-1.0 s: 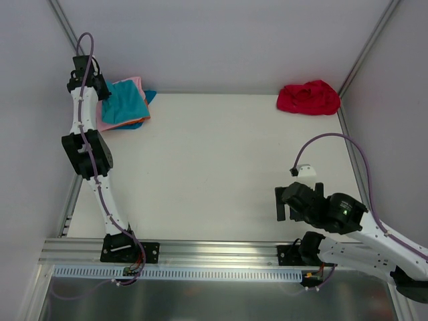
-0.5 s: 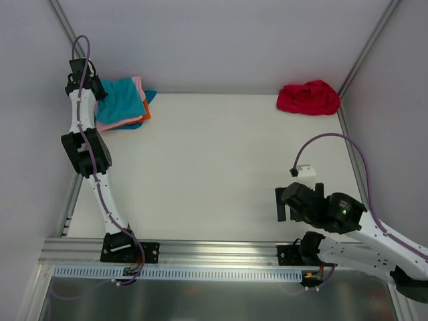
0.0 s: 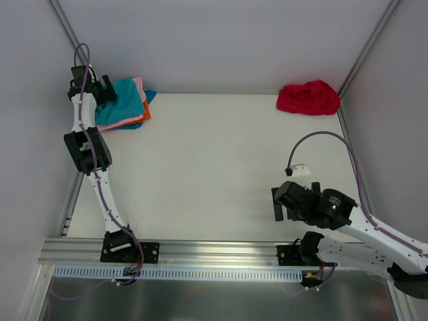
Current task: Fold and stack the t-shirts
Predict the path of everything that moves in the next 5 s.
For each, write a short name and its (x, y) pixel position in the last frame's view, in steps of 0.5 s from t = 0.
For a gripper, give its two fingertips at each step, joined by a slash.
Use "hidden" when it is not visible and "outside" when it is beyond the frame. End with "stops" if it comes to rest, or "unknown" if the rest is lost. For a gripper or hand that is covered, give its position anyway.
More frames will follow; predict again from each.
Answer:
robot's left gripper: (97, 105)/(116, 98) (99, 94)/(120, 88) (83, 47)/(117, 43) (129, 152)/(154, 151) (122, 117)/(145, 111) (112, 95)/(130, 86) (106, 101)/(123, 91) (108, 108)/(125, 98) (106, 112)/(123, 101) (101, 110)/(118, 99) (100, 102)/(116, 90)
robot's right gripper: (279, 210)/(305, 206) (279, 210)/(305, 206) (279, 208)/(305, 205) (272, 212)/(296, 208) (274, 211)/(298, 206) (275, 213)/(300, 208) stops

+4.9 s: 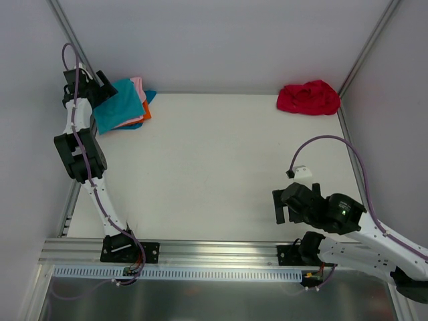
robot's left gripper: (100, 102)/(116, 91) (99, 100)/(115, 89) (100, 104)/(116, 92) (106, 83)/(124, 73) (142, 127)/(164, 129) (140, 147)/(163, 149) (146, 149)/(168, 152) (150, 140)/(171, 143) (149, 136)/(170, 139) stops
robot's right gripper: (278, 212)/(303, 207) (278, 212)/(303, 207) (278, 211)/(303, 207) (279, 211)/(305, 206) (293, 186)/(322, 183) (287, 151)/(316, 148) (294, 130)/(317, 137) (295, 130)/(320, 131) stops

